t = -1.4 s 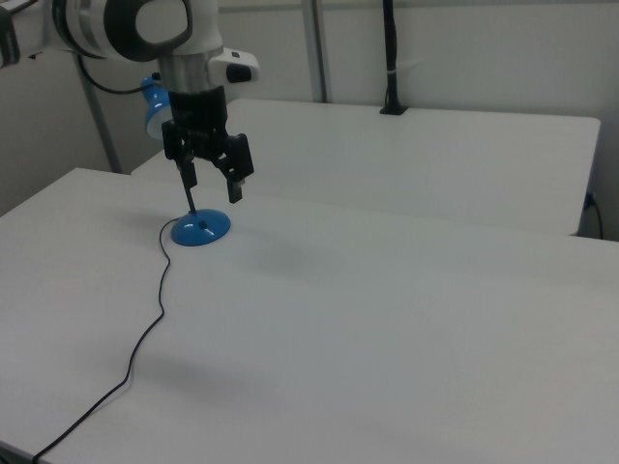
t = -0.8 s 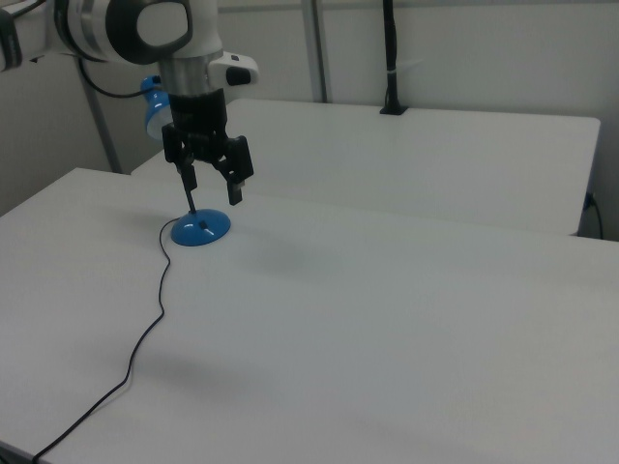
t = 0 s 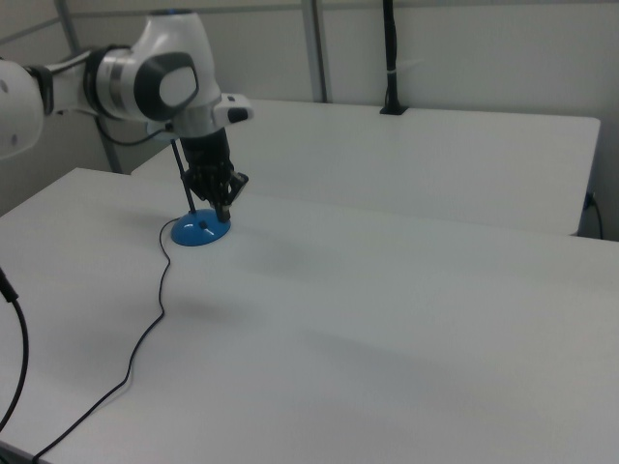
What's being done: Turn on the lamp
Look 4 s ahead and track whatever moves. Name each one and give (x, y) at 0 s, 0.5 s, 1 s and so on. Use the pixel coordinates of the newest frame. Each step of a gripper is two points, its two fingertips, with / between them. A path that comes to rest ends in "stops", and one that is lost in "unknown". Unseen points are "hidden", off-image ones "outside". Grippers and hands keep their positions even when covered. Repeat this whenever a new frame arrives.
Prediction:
gripper: (227, 220)/(226, 220) (216, 220)/(216, 220) (209, 214)/(209, 214) (202, 214)/(202, 214) (205, 216)/(204, 216) (206, 219)/(206, 219) (202, 216)/(202, 216) (207, 209)/(206, 209) (214, 201)/(199, 196)

